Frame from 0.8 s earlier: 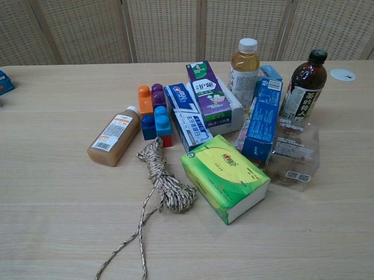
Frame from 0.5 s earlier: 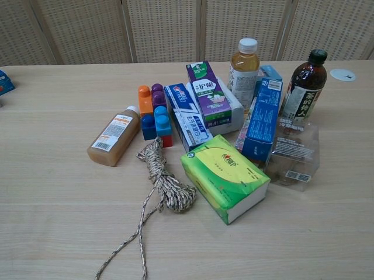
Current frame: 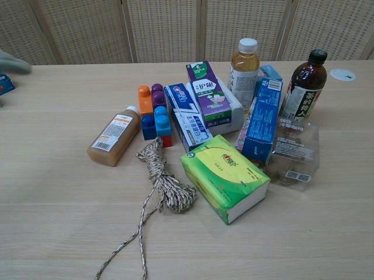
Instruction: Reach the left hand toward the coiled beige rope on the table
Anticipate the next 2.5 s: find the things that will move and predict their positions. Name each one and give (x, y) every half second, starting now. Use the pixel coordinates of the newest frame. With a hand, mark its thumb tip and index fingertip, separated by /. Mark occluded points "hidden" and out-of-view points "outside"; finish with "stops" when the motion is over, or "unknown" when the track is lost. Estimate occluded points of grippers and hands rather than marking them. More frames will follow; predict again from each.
coiled beige rope: (166, 178) (166, 178) (166, 178) (163, 181) (155, 175) (150, 160)
green tissue pack: (225, 178) (225, 178) (226, 178) (229, 179) (233, 180) (233, 180)
five-fingered robot hand: (0, 120)/(30, 70) (76, 195)/(137, 142) (114, 199)/(167, 153) (143, 199)/(176, 166) (149, 187)/(156, 166) (143, 174)/(148, 150)

